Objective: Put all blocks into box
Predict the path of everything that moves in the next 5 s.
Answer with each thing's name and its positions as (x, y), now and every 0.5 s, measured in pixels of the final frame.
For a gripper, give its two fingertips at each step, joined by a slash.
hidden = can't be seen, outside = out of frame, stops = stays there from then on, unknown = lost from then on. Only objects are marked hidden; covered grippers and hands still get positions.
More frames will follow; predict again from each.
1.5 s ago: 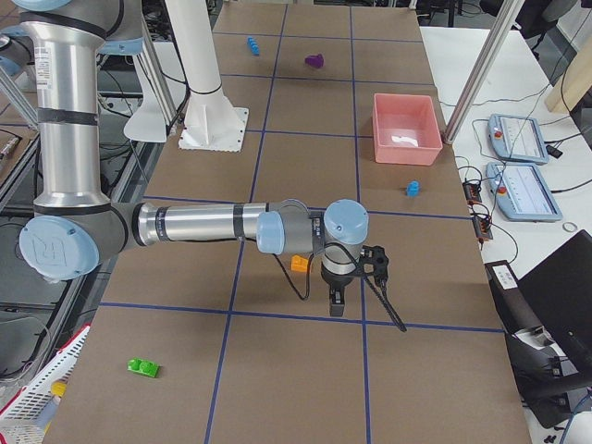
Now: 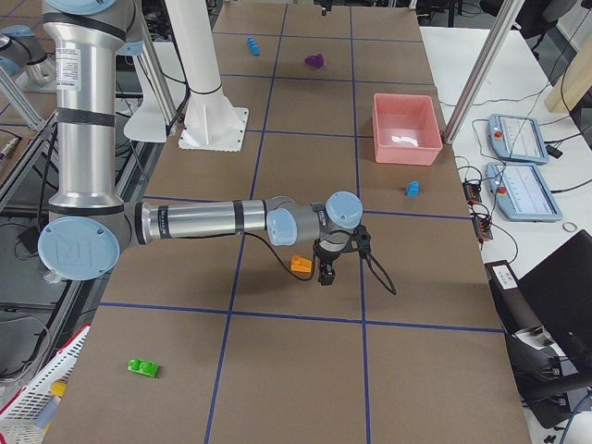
orange block: (301, 265) (301, 265) (302, 261) (322, 224) (342, 187) (367, 149) (381, 133) (386, 137) (391, 140) (392, 141) hidden
robot's left gripper: (328, 13)/(323, 18) (328, 22)/(321, 26) (326, 29)/(318, 34) (320, 42)/(310, 48) (318, 51)/(307, 58) (321, 55)/(311, 62) (318, 60)/(314, 63) (337, 69)/(335, 72) (377, 78)/(375, 81) (400, 93)/(400, 98) (403, 86)/(404, 96)
robot's right gripper: (317, 253)/(322, 281) (303, 245)/(306, 270) (297, 250)/(300, 274) (307, 239)/(308, 248) (343, 182)/(343, 190) (372, 137)/(371, 144) (385, 122)/(383, 128) (397, 120)/(395, 126) (405, 119)/(402, 132) (421, 146)/(419, 163) (424, 175)/(422, 192)

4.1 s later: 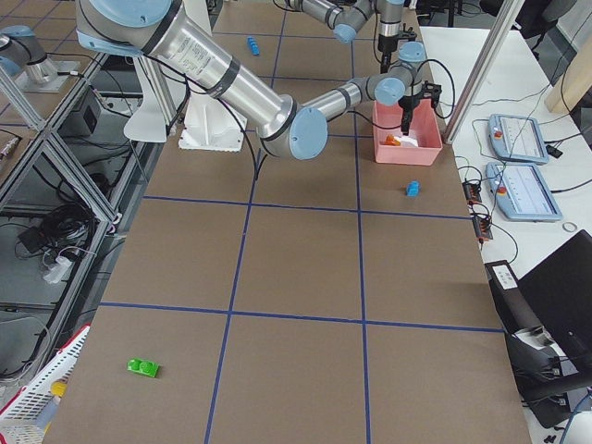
small blue block: (413, 189) (413, 189) (413, 189) (415, 181) (424, 152) (425, 133) (410, 131) (396, 130) (390, 130) stops
robot's left gripper: (383, 80)/(382, 84) (401, 92)/(401, 99) (402, 85)/(403, 95) (379, 68)/(378, 75) (339, 47)/(334, 54) (310, 31)/(300, 38) (290, 31)/(278, 37) (270, 45)/(257, 49) (262, 48)/(249, 53) (259, 49)/(246, 54) (254, 53)/(248, 55)
robot's right gripper: (408, 120)/(405, 135) (424, 152)/(421, 169) (421, 178)/(419, 195) (414, 186)/(413, 197) (427, 167)/(426, 174) (424, 120)/(423, 127) (407, 112)/(405, 123) (414, 101)/(409, 119) (406, 125)/(403, 143) (358, 172)/(358, 192) (314, 224)/(315, 249)

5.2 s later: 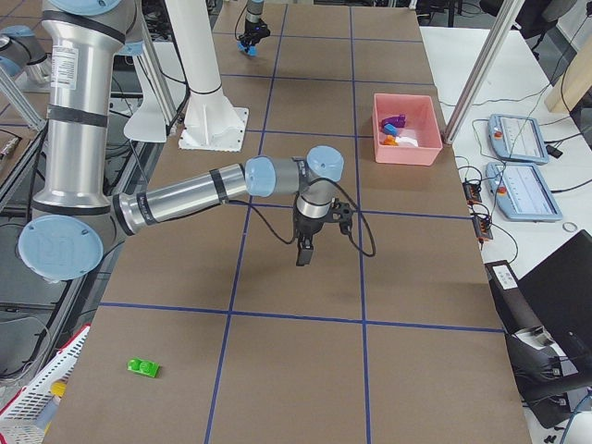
long blue block: (247, 48) (280, 55) (314, 62) (354, 69) (395, 78) (411, 99) (413, 128) (413, 136) stops
green block: (142, 367) (142, 367) (142, 367) (142, 367) (142, 367) (142, 368) (141, 370) (192, 333) (263, 281) (334, 229) (377, 155)
robot's left gripper: (252, 54)/(247, 55) (272, 65)/(267, 66) (319, 67)/(316, 69) (374, 67)/(374, 70) (413, 78)/(414, 82) (420, 85)/(422, 90) (421, 82)/(425, 91) (421, 77)/(425, 85) (399, 68)/(402, 73) (396, 40)/(395, 47) (388, 12)/(382, 21)
robot's right gripper: (299, 239)/(300, 265) (254, 277)/(253, 306) (214, 312)/(209, 344) (177, 335)/(166, 369) (150, 350)/(136, 385) (142, 359)/(127, 393) (147, 364)/(137, 385) (171, 349)/(166, 361) (261, 295)/(258, 307) (357, 210)/(355, 220) (383, 135)/(381, 142)

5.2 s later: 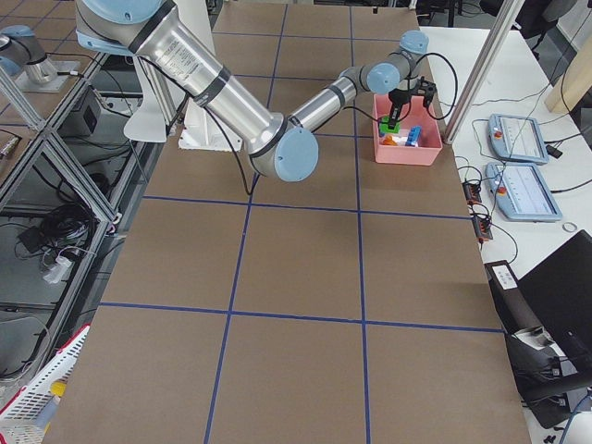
green block: (389, 126) (407, 123) (412, 130) (416, 138) hidden hidden hidden hidden hidden hidden hidden
robot's left gripper: (380, 7)/(375, 15) (351, 2)/(346, 10) (339, 0)/(333, 7) outside/(330, 7) outside/(331, 4) outside outside stops
robot's right gripper: (392, 124)/(390, 130) (412, 121)/(409, 127) (409, 116)/(405, 128) (391, 151)/(386, 172) (341, 236)/(340, 264) (296, 288)/(293, 322) (290, 300)/(285, 334) (292, 300)/(287, 335) (298, 303)/(294, 337) (313, 297)/(308, 330) (314, 295)/(309, 328)

